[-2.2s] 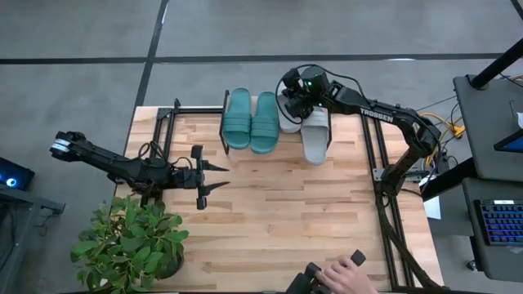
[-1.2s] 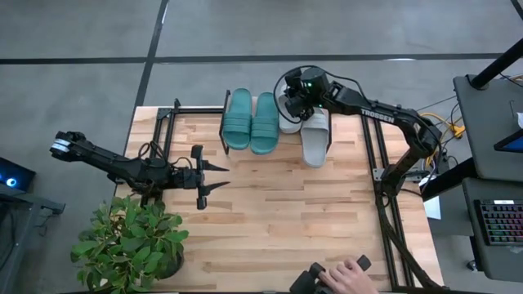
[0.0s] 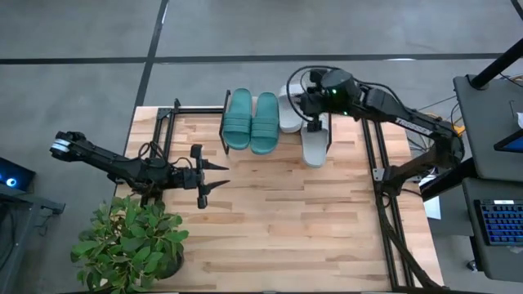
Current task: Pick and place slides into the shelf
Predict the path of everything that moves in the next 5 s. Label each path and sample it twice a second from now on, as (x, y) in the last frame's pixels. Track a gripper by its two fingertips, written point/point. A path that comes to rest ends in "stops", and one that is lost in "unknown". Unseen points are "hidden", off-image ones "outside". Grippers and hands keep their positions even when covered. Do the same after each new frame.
robot's right gripper: (294, 99)/(294, 96) (294, 112)/(294, 109) (297, 110)/(297, 110) (294, 117)/(294, 117) (294, 120)/(294, 120) (295, 121)/(295, 121) (294, 118)/(294, 116) (296, 126)/(296, 125) (293, 130)/(293, 130) (293, 131)/(293, 131) (287, 124)/(287, 121)

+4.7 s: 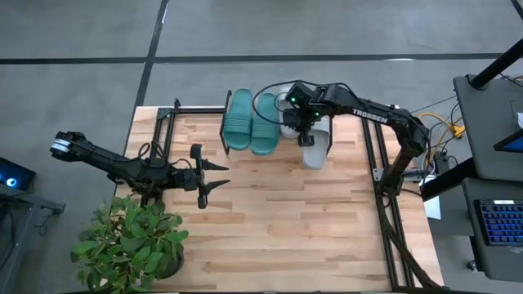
robot's left gripper: (228, 169)/(229, 179) (228, 169)/(229, 179) (227, 168)/(228, 178) (222, 164)/(224, 175) (225, 166)/(226, 177) (224, 165)/(226, 175) (225, 165)/(226, 175) (225, 165)/(226, 175) (233, 175)/(233, 176) (225, 156)/(225, 156) (214, 164)/(214, 164)
robot's right gripper: (292, 129)/(292, 129) (277, 125)/(277, 123) (294, 155)/(294, 155) (310, 182)/(310, 182) (305, 151)/(305, 151) (325, 158)/(325, 158) (334, 167)/(334, 167) (332, 170)/(332, 170) stops

